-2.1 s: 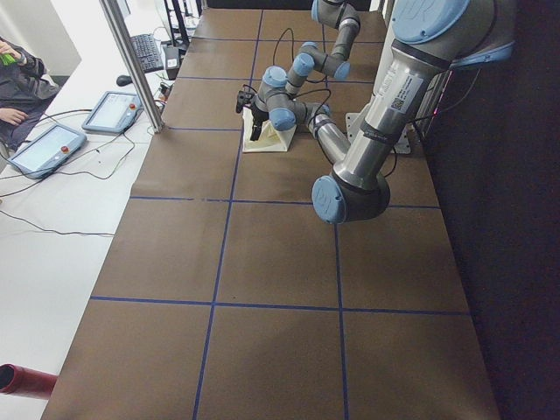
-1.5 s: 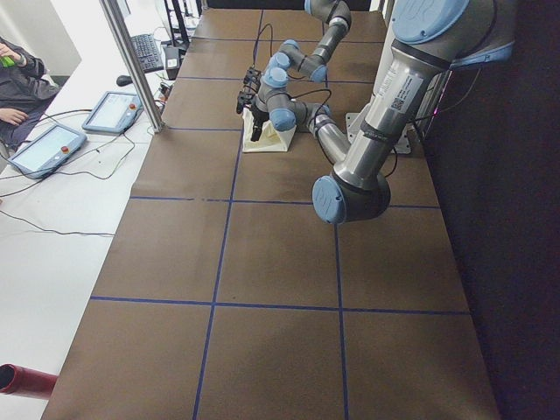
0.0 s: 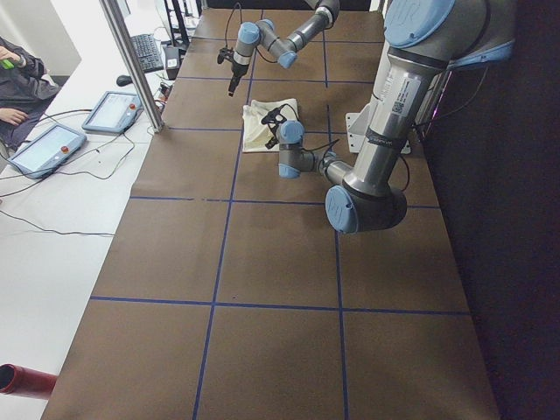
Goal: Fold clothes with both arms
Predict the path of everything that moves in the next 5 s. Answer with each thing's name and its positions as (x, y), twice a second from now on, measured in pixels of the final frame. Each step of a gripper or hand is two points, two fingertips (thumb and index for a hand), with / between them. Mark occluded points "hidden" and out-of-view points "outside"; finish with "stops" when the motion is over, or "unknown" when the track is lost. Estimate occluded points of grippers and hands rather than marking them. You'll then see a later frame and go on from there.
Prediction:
robot's left gripper: (271, 142)/(286, 129) (277, 142)/(292, 130) (287, 137)/(303, 125) (296, 132)/(312, 121) (302, 135)/(318, 123) (304, 138)/(318, 123) (295, 127)/(301, 107) (299, 133)/(301, 113) (301, 140)/(302, 120) (301, 137)/(303, 117) (302, 119)/(303, 97)
robot's right gripper: (231, 96)/(237, 86) (233, 95)/(238, 84) (233, 95)/(238, 84) (234, 94)/(239, 84) (234, 94)/(239, 84) (234, 94)/(239, 84) (234, 94)/(239, 83) (235, 93)/(240, 82) (235, 92)/(241, 82) (236, 92)/(241, 82) (239, 82)/(243, 73)

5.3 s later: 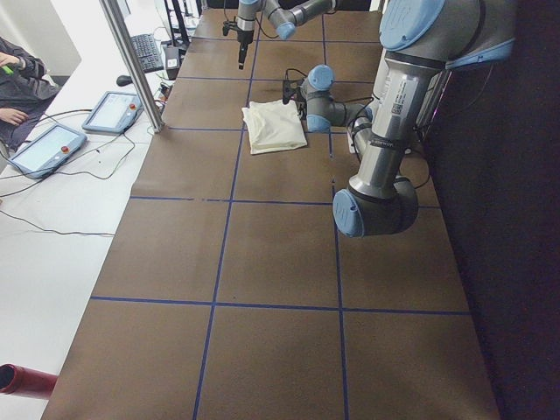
hand on the left: (27, 115)/(20, 123) (27, 115)/(20, 123) (27, 115)/(20, 123) (27, 115)/(20, 123) (27, 115)/(20, 123) (27, 115)/(20, 123) (20, 107)/(18, 114) (14, 98)/(17, 104) (8, 93)/(12, 99) stops
hand on the right: (10, 60)/(19, 61) (10, 61)/(19, 62) (9, 62)/(15, 64) (8, 64)/(5, 68) (8, 63)/(9, 66) (9, 60)/(19, 61) (8, 64)/(12, 67) (7, 69)/(4, 72) (8, 77)/(2, 81) (9, 80)/(3, 83) (7, 68)/(2, 67)
robot's left gripper: (299, 115)/(299, 93) (281, 124)/(285, 105) (251, 154)/(263, 137) (222, 214)/(239, 194) (215, 287)/(230, 259) (227, 306)/(238, 274) (234, 309)/(242, 276) (229, 301)/(238, 268) stops
robot's right gripper: (241, 69)/(243, 60) (246, 40)/(244, 31) (261, 17)/(258, 9) (282, 11)/(281, 4) (288, 4)/outside stops

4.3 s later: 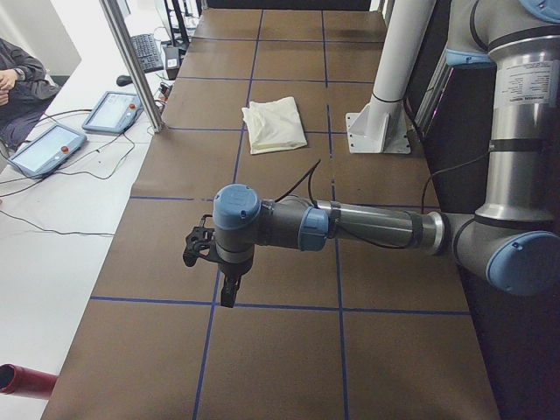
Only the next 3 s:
hand on the left: (5, 92)/(8, 98) (8, 93)/(12, 99) (10, 95)/(16, 99) (14, 99)/(19, 104) (18, 105)/(23, 111) (22, 109)/(25, 116) (22, 109)/(25, 116)
hand on the right: (10, 84)/(4, 89) (8, 73)/(2, 73) (5, 62)/(1, 58) (5, 53)/(0, 46) (5, 47)/(0, 39) (5, 42)/(0, 33) (5, 42)/(0, 32)

